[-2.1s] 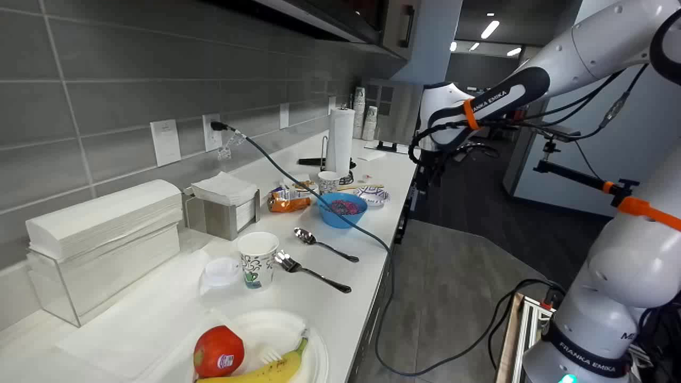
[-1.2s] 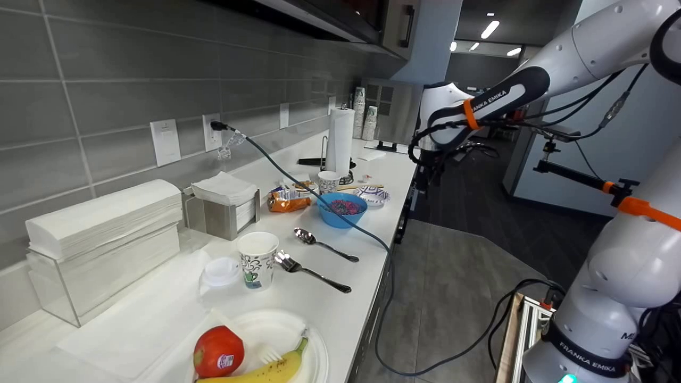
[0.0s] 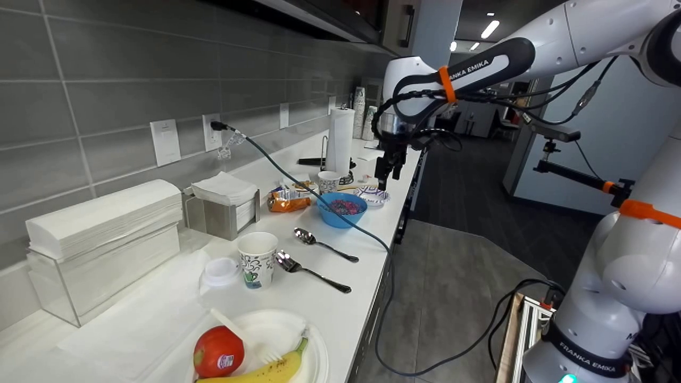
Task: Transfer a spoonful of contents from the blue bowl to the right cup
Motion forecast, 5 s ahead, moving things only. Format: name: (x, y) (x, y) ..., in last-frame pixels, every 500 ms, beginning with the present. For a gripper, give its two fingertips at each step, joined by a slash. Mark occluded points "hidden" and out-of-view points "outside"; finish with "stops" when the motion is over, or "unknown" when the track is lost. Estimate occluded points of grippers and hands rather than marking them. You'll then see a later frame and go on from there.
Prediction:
metal spoon: (323, 245) (323, 245) (323, 245) (323, 245) (323, 245) (323, 245) (323, 245) (323, 245) (323, 245) (321, 243) (338, 221)
gripper: (395, 179)/(383, 190) (366, 195)/(354, 207) (363, 215)/(349, 226) (358, 230)/(344, 242) (349, 236)/(335, 249) (339, 241)/(327, 253) (333, 248)/(329, 253) (334, 243)/(327, 251) (328, 242)/(323, 248) (321, 246)/(320, 248) (333, 226)/(331, 228)

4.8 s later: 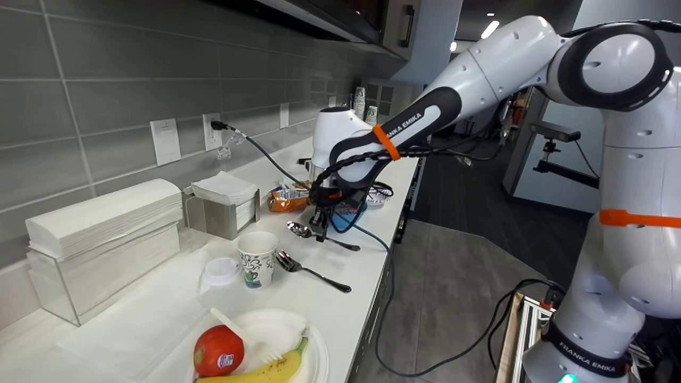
metal spoon: (320, 236) (364, 200) (412, 177) (400, 183) (387, 190) (376, 196) (369, 200) (361, 204) (355, 207) (349, 210) (344, 211)
gripper: (322, 239)/(320, 241) (367, 199)/(365, 201) (413, 177)/(412, 179) (405, 183)/(403, 185) (388, 192)/(386, 194) (378, 198)/(377, 200) (373, 201)/(372, 203) (366, 205)/(365, 207) (360, 209)/(358, 211) (351, 212)/(350, 214) (346, 213)/(344, 214)

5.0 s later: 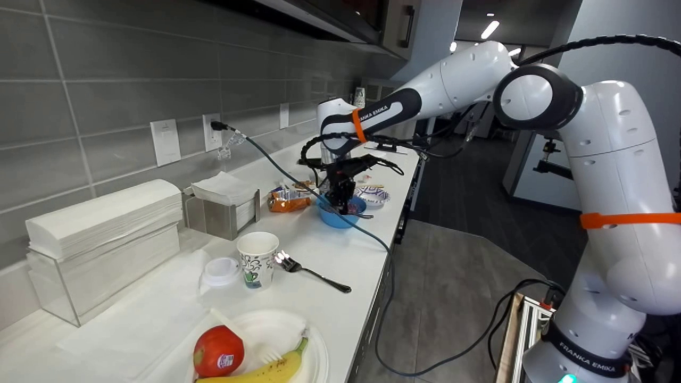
metal spoon: (344, 211) (344, 212) (352, 213) (360, 199) (368, 186) (373, 177) (370, 177) (365, 173) (356, 170) stops
gripper: (346, 213)/(344, 214) (345, 214)/(343, 215) (353, 214)/(351, 215) (361, 205)/(360, 206) (370, 188)/(368, 189) (373, 179)/(371, 179) (371, 178)/(369, 179) (366, 174)/(365, 175) (358, 170)/(356, 171) stops

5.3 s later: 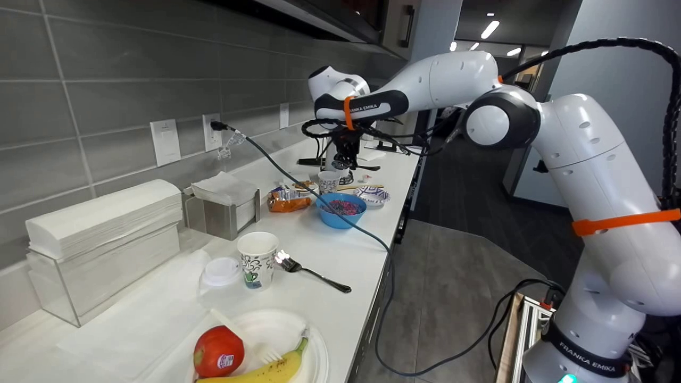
metal spoon: (353, 166) (353, 166) (352, 163) (351, 161) (349, 161) (347, 161) (346, 161) hidden (343, 152) (337, 155) (330, 168)
gripper: (356, 166)/(355, 168) (355, 165)/(354, 167) (355, 163)/(354, 165) (356, 161)/(355, 163) (351, 160)/(350, 162) (352, 159)/(351, 161) (350, 152)/(349, 155) (348, 152)/(347, 155) (352, 151)/(351, 154) (339, 154)/(338, 156) (330, 170)/(328, 171)

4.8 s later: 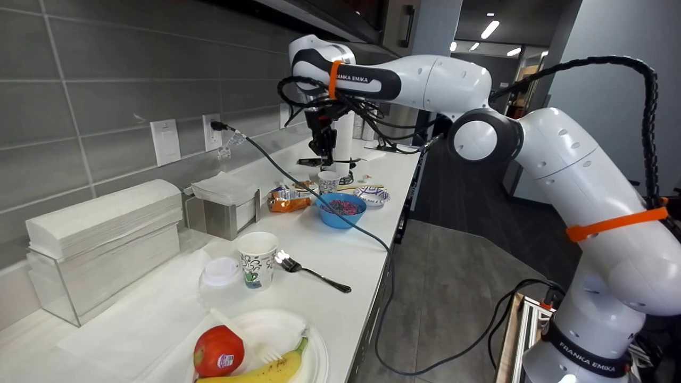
metal spoon: (330, 162) (332, 175) (352, 175) (365, 177) (366, 183) (367, 188) (366, 192) (363, 194) (361, 197) stops
gripper: (331, 163)/(330, 165) (332, 179)/(330, 180) (350, 181)/(348, 181) (362, 186)/(360, 186) (370, 196)/(368, 195) (367, 197)/(365, 196) (365, 197)/(363, 196) (360, 199)/(358, 198) (357, 204)/(354, 202) (360, 206)/(357, 205) (363, 208)/(360, 206)

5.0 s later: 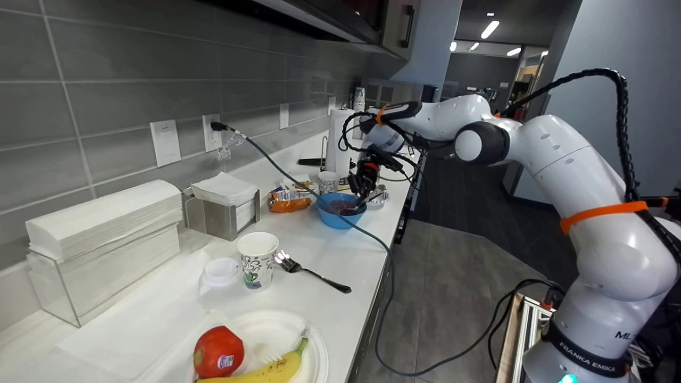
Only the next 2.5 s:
metal spoon: (360, 201) (358, 202) (356, 204) (354, 209) stops
gripper: (363, 208)/(360, 206) (362, 209)/(360, 208) (361, 211)/(359, 210) (357, 216)/(355, 215) (357, 216)/(349, 214) (357, 203)/(339, 199)

